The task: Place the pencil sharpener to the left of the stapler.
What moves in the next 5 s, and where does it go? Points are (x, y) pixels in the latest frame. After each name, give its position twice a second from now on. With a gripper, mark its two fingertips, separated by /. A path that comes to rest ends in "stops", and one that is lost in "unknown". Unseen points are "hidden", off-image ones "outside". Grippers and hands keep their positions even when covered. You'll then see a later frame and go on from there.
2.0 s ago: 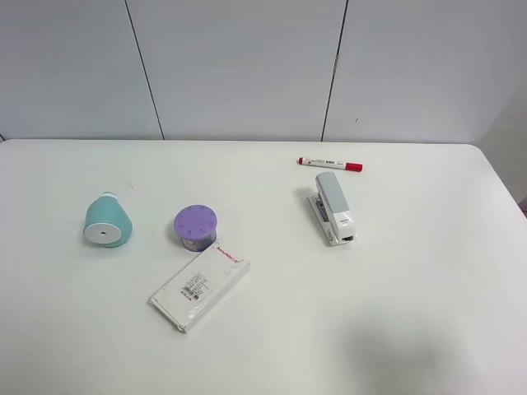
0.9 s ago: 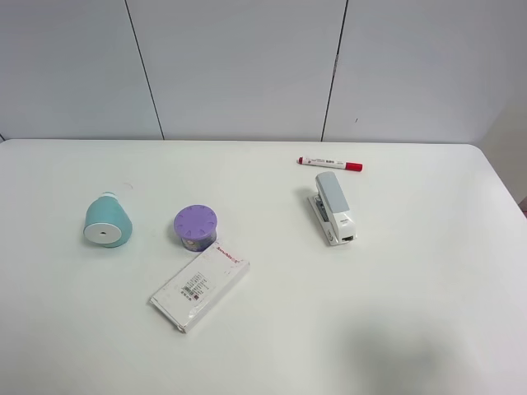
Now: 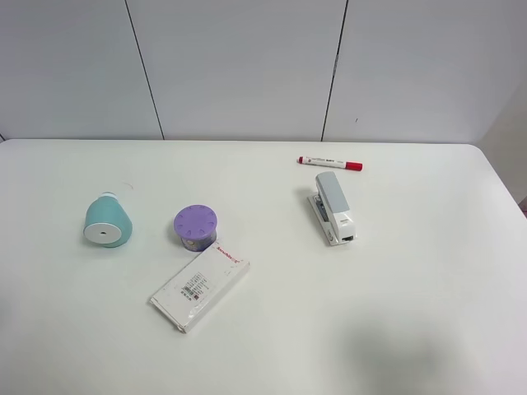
black robot gripper: outside (1, 203)/(62, 199) (31, 203)/(97, 198) (51, 214)/(113, 207) (61, 216)/(120, 210) (70, 222)/(127, 215) (77, 235)/(133, 229) (86, 235)/(144, 231) stops

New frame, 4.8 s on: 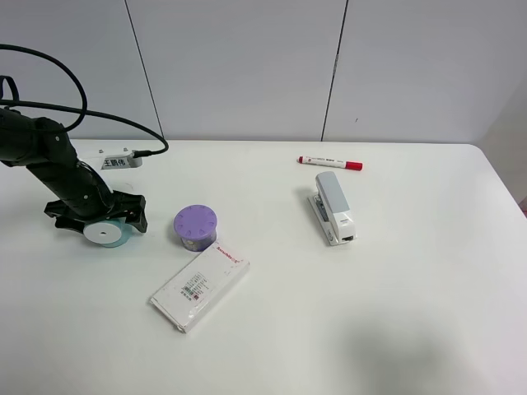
teal pencil sharpener: (108, 222) (108, 222) (108, 222) (108, 222) (108, 222) (108, 223) (107, 220) (108, 200) (188, 160) (249, 193) (274, 199)
black robot gripper: (86, 235)/(143, 232) (86, 235)/(143, 232) (86, 235)/(143, 232) (86, 231)/(144, 228) (86, 231)/(141, 230) (86, 230)/(136, 231) (85, 224)/(133, 227) (84, 201)/(134, 208) (165, 154)/(214, 172) (230, 184)/(271, 207) (256, 190)/(294, 213)

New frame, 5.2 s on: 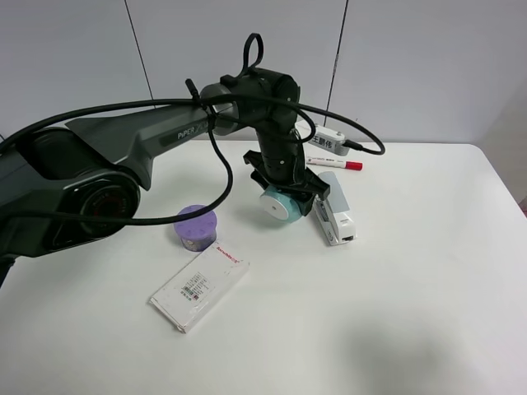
teal pencil sharpener: (285, 201) (285, 209) (286, 214) stops
black robot gripper: (268, 193)/(305, 215) (268, 201)/(304, 224) (268, 205)/(303, 228) (268, 206)/(303, 229) (269, 204)/(307, 228) (271, 199)/(315, 225) (275, 194)/(323, 219) (279, 169)/(328, 192) (237, 114)/(291, 137) (144, 28)/(214, 52) outside

